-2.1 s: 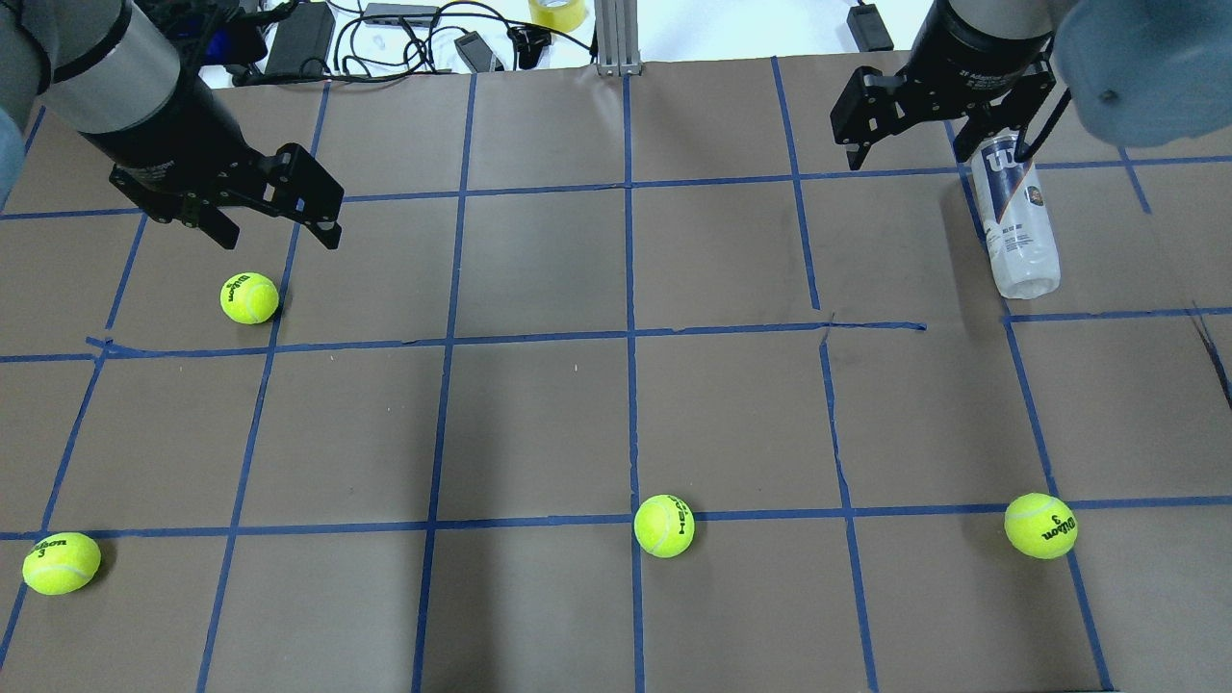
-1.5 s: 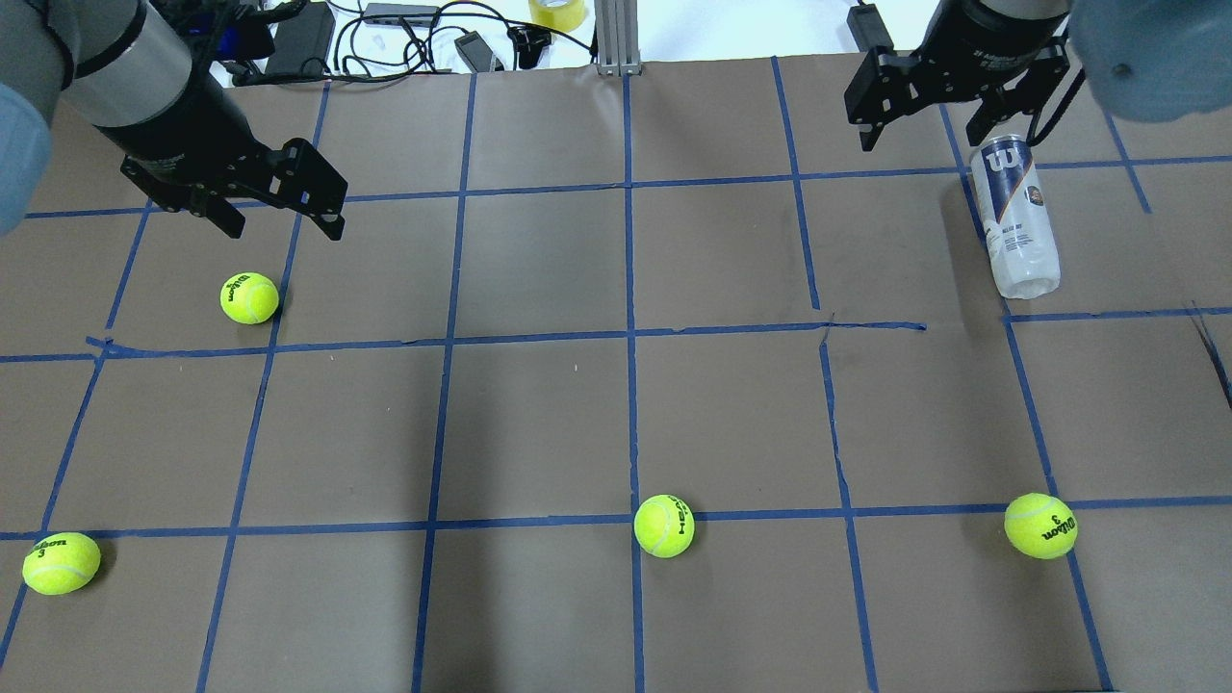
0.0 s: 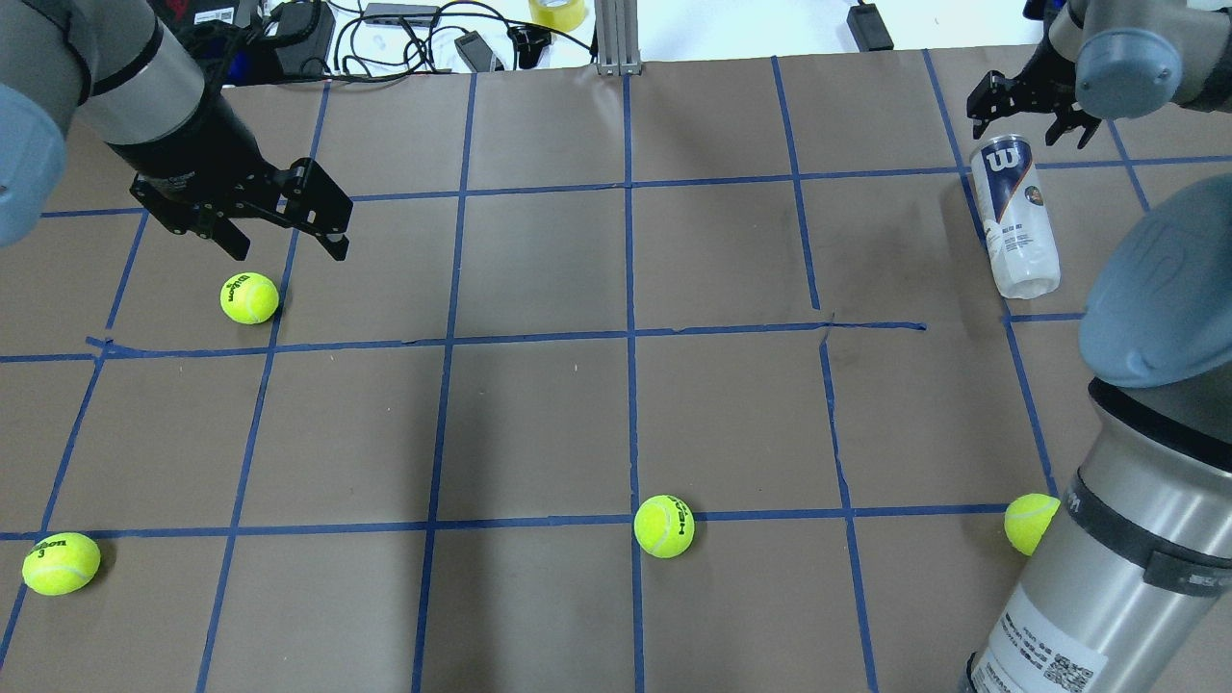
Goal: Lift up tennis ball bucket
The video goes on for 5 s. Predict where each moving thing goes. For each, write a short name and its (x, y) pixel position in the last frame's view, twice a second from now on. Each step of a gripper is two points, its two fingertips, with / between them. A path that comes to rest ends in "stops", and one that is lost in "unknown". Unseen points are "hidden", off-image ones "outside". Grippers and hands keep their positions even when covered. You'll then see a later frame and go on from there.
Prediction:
white and blue tennis ball can: (1014, 214) (1015, 214) (1011, 213) (931, 196) (843, 191) (783, 197) (742, 211) (724, 234) (705, 257) stops
robot's left gripper: (248, 253)/(339, 253) (255, 259)/(344, 259) (253, 260)/(342, 260) (259, 273)/(347, 274) (255, 271)/(343, 271) (246, 251)/(334, 250) (259, 255)/(344, 253) (259, 258)/(342, 255) (262, 253)/(344, 250) (264, 253)/(346, 250) (275, 237)/(356, 234)
robot's right gripper: (981, 131)/(1048, 137) (970, 159)/(1034, 163) (973, 161)/(1027, 161) (913, 127)/(965, 119) (755, 161)/(796, 129) (673, 207)/(685, 158) (663, 247)/(662, 198) (646, 271)/(646, 222) (643, 280)/(645, 226) (639, 269)/(641, 206) (695, 222)/(702, 156)

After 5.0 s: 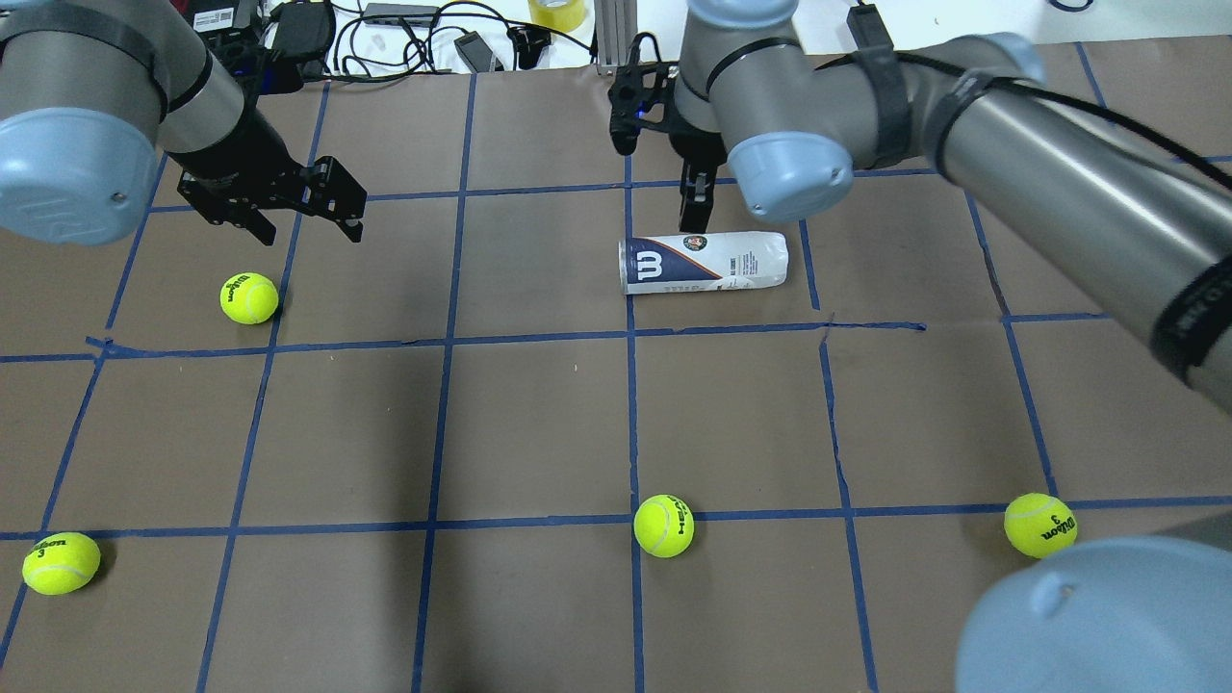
white and blue tennis ball can: (705, 262) (705, 262) (705, 262) (705, 262) (709, 261) (713, 260) (726, 256) (693, 216) (589, 162) (511, 150) (518, 188)
robot's left gripper: (274, 238)/(355, 235) (351, 218)/(426, 203) (469, 206)/(533, 181) (548, 226)/(607, 201) (599, 250)/(653, 222) (625, 259)/(674, 234) (657, 249)/(671, 241) (649, 187)/(657, 179) (563, 100)/(566, 97) (493, 95)/(498, 94) (527, 143)/(532, 143)
robot's right gripper: (689, 225)/(696, 159) (809, 172)/(848, 108) (837, 138)/(926, 112) (858, 152)/(960, 151) (892, 154)/(1001, 150) (897, 155)/(1006, 150) (869, 158)/(974, 159) (864, 155)/(968, 157) (855, 148)/(958, 151) (850, 147)/(953, 151) (843, 150)/(945, 154)

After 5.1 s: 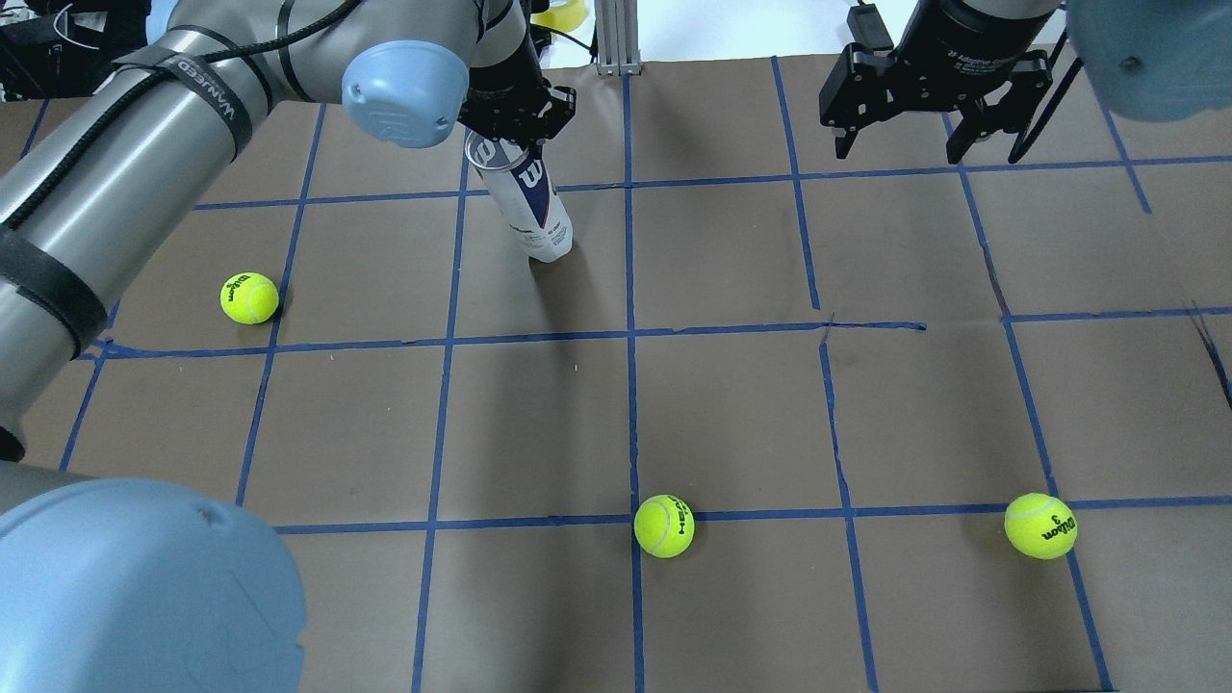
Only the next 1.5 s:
robot's left gripper: (529, 152)/(533, 151) (523, 164)/(541, 164) (466, 122)/(543, 122) (318, 95)/(404, 99)

